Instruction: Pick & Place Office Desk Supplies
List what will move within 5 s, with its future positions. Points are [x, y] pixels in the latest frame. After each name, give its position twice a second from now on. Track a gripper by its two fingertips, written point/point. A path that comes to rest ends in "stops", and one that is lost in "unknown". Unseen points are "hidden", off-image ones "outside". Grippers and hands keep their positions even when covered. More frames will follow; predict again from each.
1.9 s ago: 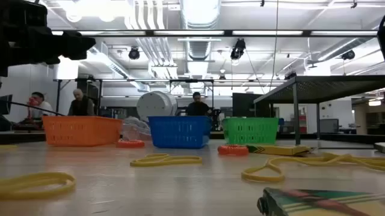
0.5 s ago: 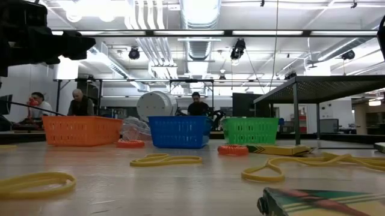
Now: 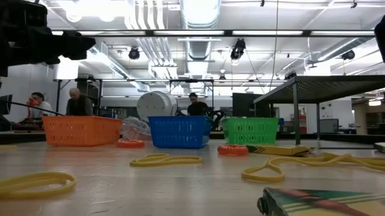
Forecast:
yellow rubber band: [357, 161] [357, 161] [357, 161] [357, 161] [357, 161] [357, 161] [357, 161] [357, 161] [357, 161] [357, 161] [354, 154]
robot's right gripper: outside outside outside outside [331, 5]/[322, 11] [319, 90]/[310, 95] [363, 124]/[344, 127] [379, 152]/[359, 150] outside/[365, 164] [382, 169]/[372, 167] [375, 160]/[375, 160]

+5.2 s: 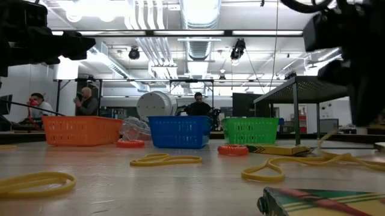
yellow rubber band: [353, 149] [321, 106] [269, 42] [261, 36] [251, 59] [247, 94] [249, 112] [250, 122] hidden hidden hidden
robot's right gripper: [362, 129]/[362, 129] [322, 67]/[322, 67] [274, 9]/[274, 9] [265, 7]/[265, 7] [255, 27]/[255, 27] [244, 68]/[244, 68] [250, 91]/[250, 91] [253, 115]/[253, 115] [250, 116]/[250, 116] [249, 116]/[249, 116] [240, 86]/[239, 87]

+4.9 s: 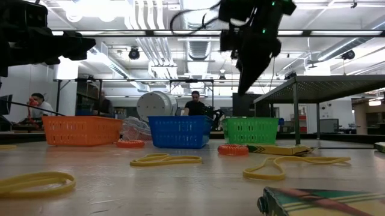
yellow rubber band: [290, 166] [290, 166] [290, 166] [290, 166] [290, 166] [290, 166] [290, 166] [291, 164] [285, 139] [268, 77] [253, 56]
robot's right gripper: [240, 94]/[239, 95] [245, 65]/[242, 68] [285, 66]/[274, 68] [334, 119]/[320, 118] [346, 116]/[328, 118] [359, 142]/[336, 141] [359, 171]/[336, 166] [350, 170]/[350, 170] [330, 101]/[330, 101] [282, 19]/[282, 19] [256, 20]/[256, 20]

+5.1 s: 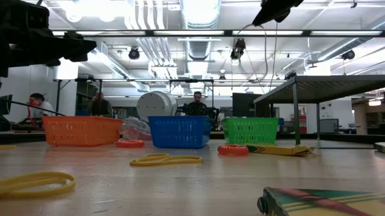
yellow rubber band: [250, 54] [256, 90] [249, 113] [251, 124] hidden hidden hidden hidden hidden hidden hidden
robot's right gripper: [255, 24]/[255, 24] [254, 60]/[254, 60] [250, 91]/[250, 91] [248, 117]/[248, 117] [245, 122]/[245, 122] [243, 120]/[242, 121] [214, 81]/[213, 82] [191, 48]/[191, 51] [191, 59]/[190, 62] [164, 104]/[167, 106] [172, 125]/[176, 125]

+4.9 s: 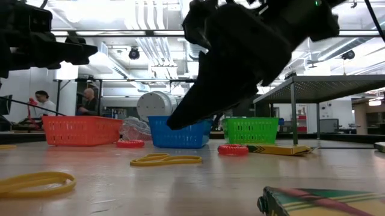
yellow rubber band: [165, 160] [165, 160] [165, 160] [165, 160] [165, 160] [160, 148] [155, 136] [190, 98] [209, 72] [225, 67] [232, 83]
robot's right gripper: [171, 126]/[174, 126] [181, 135]/[185, 134] [192, 162]/[195, 159] [191, 174]/[193, 171] [192, 172]/[192, 172] [177, 130]/[177, 130] [168, 105]/[168, 105] [189, 51]/[189, 51] [221, 23]/[221, 23] [237, 38]/[237, 38] [240, 53]/[240, 53]

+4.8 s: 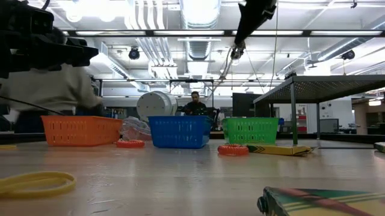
yellow rubber band: [224, 74] [244, 95] hidden hidden hidden hidden hidden hidden hidden hidden hidden
robot's right gripper: [237, 43]/[237, 43] [245, 63]/[245, 63] [253, 86]/[253, 86] [247, 113]/[247, 113] [243, 126]/[243, 126] [239, 125]/[240, 125] [234, 124]/[236, 124] [227, 111]/[230, 111] [208, 56]/[210, 59] [201, 34]/[202, 37] [169, 16]/[169, 19]

